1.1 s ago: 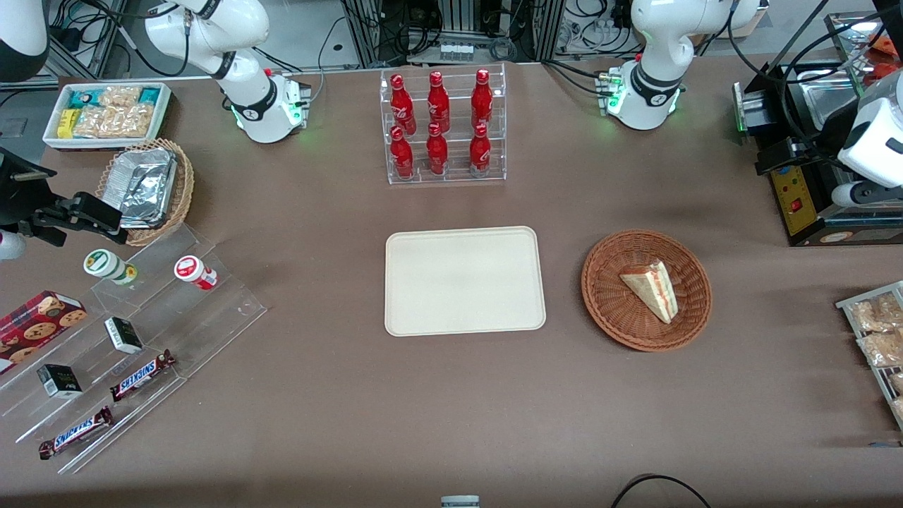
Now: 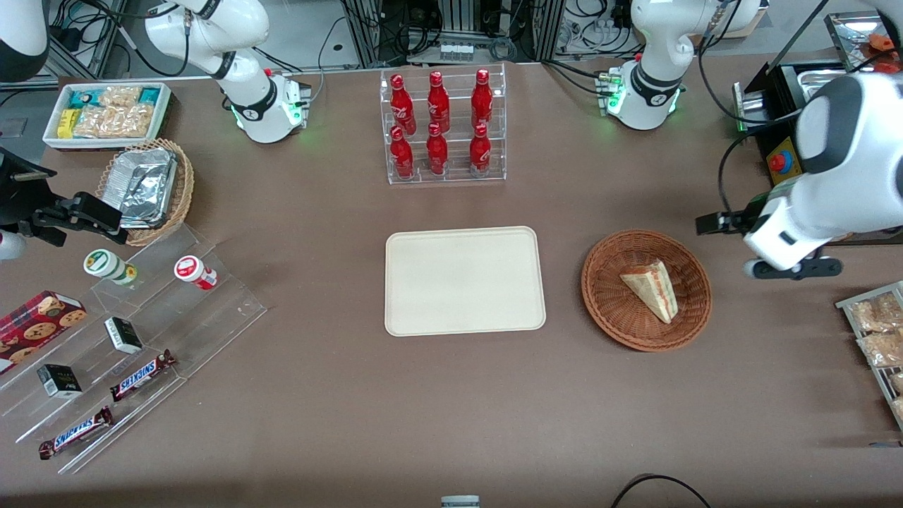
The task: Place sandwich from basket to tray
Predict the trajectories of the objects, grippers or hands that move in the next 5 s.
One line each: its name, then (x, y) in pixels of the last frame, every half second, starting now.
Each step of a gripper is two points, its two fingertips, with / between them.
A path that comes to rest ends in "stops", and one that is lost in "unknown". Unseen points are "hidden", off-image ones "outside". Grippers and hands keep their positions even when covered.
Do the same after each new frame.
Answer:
triangular sandwich: (650, 289) (650, 289) (650, 289) (650, 289) (650, 289) (650, 289) (650, 289) (648, 280) (606, 278) (539, 285) (491, 283)
gripper: (701, 230)/(749, 227) (668, 258)/(711, 254) (651, 277)/(687, 262) (649, 282)/(677, 257) (646, 287)/(670, 261) (640, 292)/(662, 268) (646, 284)/(655, 275) (658, 267)/(663, 262) (606, 263)/(611, 260) (538, 270)/(544, 268) (487, 263)/(493, 261)

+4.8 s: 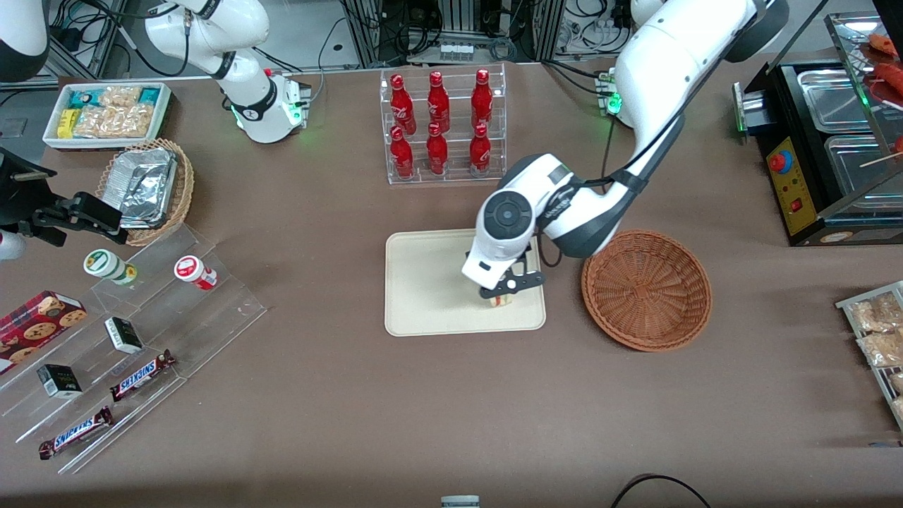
triangular sandwich: (495, 279) (483, 288) (477, 289) (471, 288) stops
gripper: (495, 261)/(501, 260) (479, 275)/(485, 273) (474, 275)/(479, 273) (463, 276)/(471, 273) (449, 280)/(483, 269) (467, 269)/(509, 257) (525, 275)/(569, 261) (603, 271)/(651, 262) (658, 258)/(708, 250) (712, 214)/(766, 209) (750, 175)/(807, 168)

